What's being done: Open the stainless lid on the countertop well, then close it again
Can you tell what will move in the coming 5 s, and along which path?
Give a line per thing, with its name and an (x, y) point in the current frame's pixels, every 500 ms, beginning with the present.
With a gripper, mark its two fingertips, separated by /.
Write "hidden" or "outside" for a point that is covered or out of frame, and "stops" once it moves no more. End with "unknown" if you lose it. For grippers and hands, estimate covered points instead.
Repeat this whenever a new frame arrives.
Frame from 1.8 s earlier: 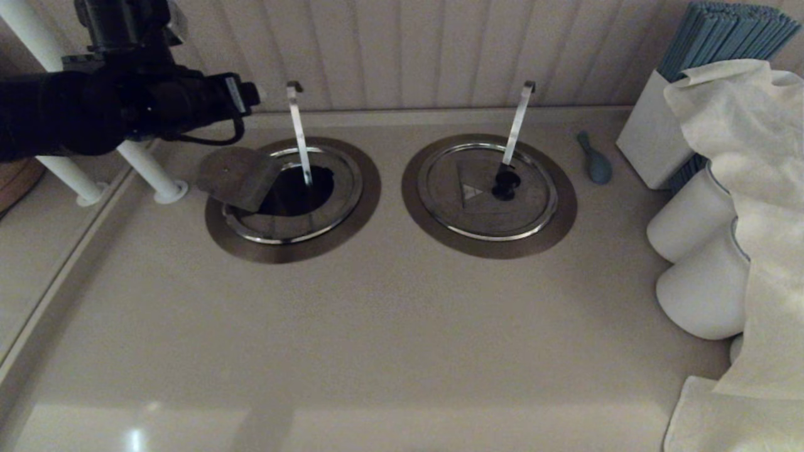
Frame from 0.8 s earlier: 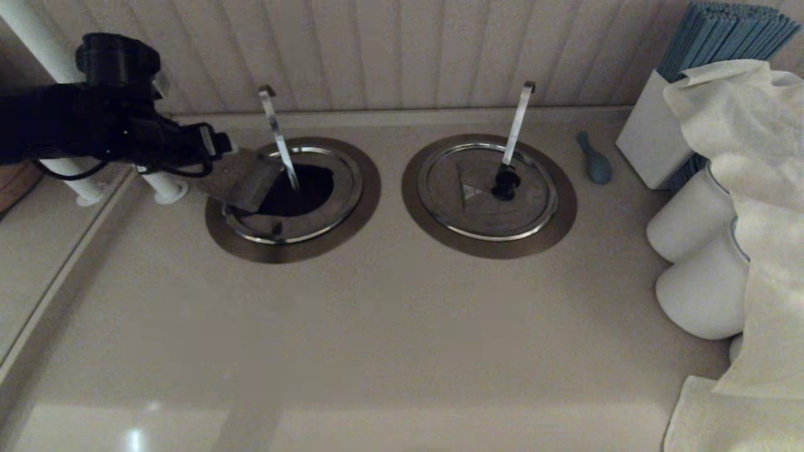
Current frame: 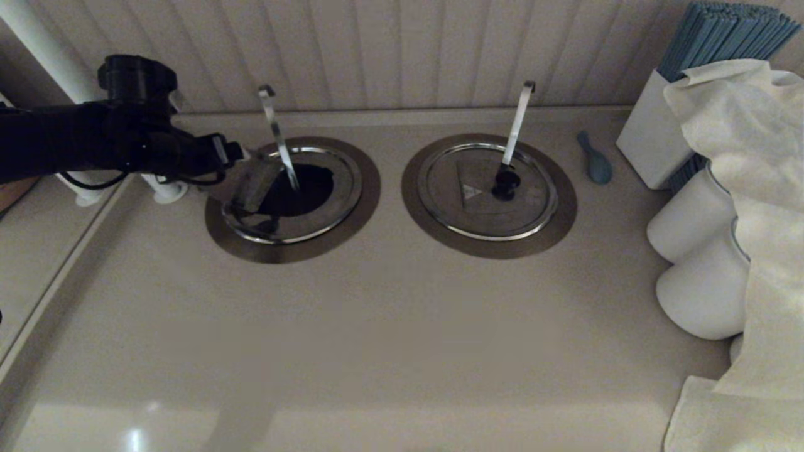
robot's left gripper: (182, 180)/(238, 165) (187, 177)/(241, 160) (192, 178)/(245, 161) (178, 163)/(234, 145) (191, 123)/(246, 103) (243, 142)/(292, 127) (259, 151)/(307, 138) (270, 151)/(317, 139) (276, 151)/(322, 139) (278, 151)/(325, 139) (286, 153)/(334, 141)

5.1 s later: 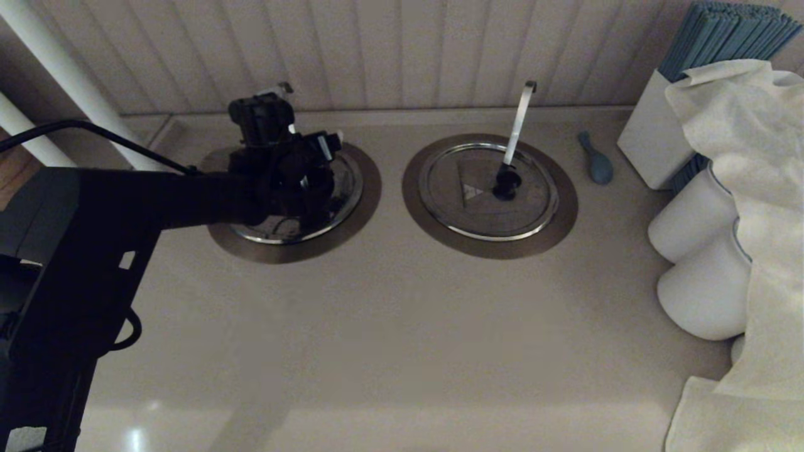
steel ladle with hooked handle: (294, 137) (307, 136) (310, 136) (309, 136) (309, 136) (309, 136) (309, 136) (309, 136) hidden hidden hidden
robot's left gripper: (289, 153)/(336, 141) (300, 155)/(347, 144) (304, 155)/(352, 144) (311, 156)/(359, 146) (319, 161)/(368, 152) (325, 160)/(376, 152) (327, 165)/(378, 160) (327, 164)/(379, 160) (339, 169)/(390, 164) (331, 155)/(384, 148) (322, 143)/(378, 137)

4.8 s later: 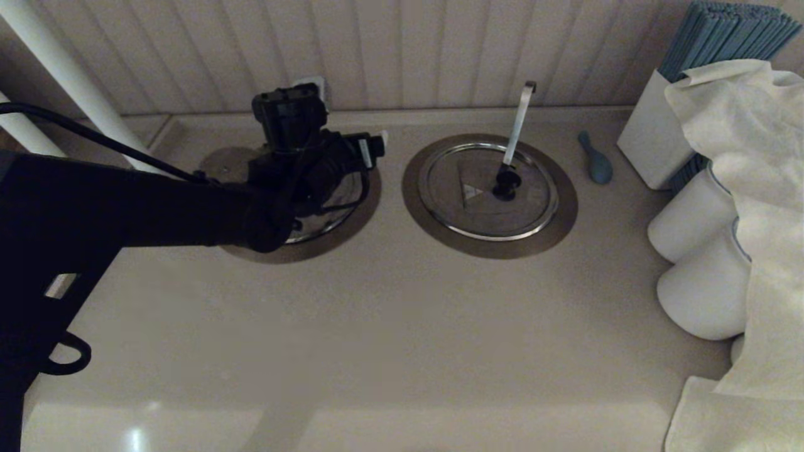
steel ladle with hooked handle: hidden hidden hidden (311, 136) (310, 136) (319, 136) (324, 136) stops
robot's left gripper: (324, 148)/(378, 142) (317, 143)/(370, 140) (282, 129)/(333, 123) (305, 146)/(352, 142) (307, 150)/(354, 145) (318, 151)/(365, 146) (326, 156)/(373, 151) (314, 142)/(362, 136) (284, 134)/(333, 126) (220, 132)/(270, 116) (203, 143)/(255, 129)

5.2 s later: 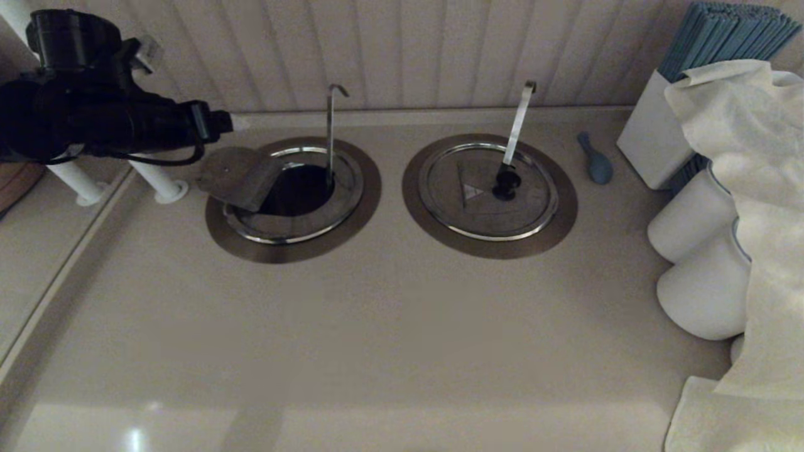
hinged stainless lid with black knob: (239, 178) (239, 178) (239, 178) (239, 178) (239, 178) (240, 177) (241, 176) (242, 171) (248, 172) (258, 173) (270, 177)
robot's left gripper: (186, 146)/(241, 136) (170, 164)/(228, 160) (171, 176)/(228, 173) (179, 181)/(234, 176) (195, 179)/(244, 169) (196, 176)/(244, 165) (197, 169)/(244, 155) (202, 161)/(249, 145) (220, 159)/(266, 144) (242, 157)/(289, 144) (244, 147)/(292, 130)

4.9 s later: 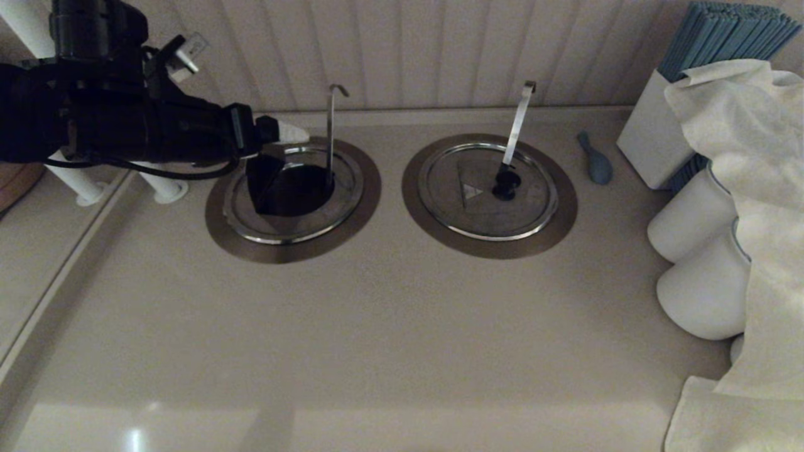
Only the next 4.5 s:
hinged stainless lid with black knob: (265, 175) (284, 182) (303, 190) stops
robot's left gripper: (251, 158)/(298, 145) (222, 104)/(258, 63) (218, 113)/(270, 96) (158, 99)/(225, 90) outside/(84, 169) outside outside outside outside outside

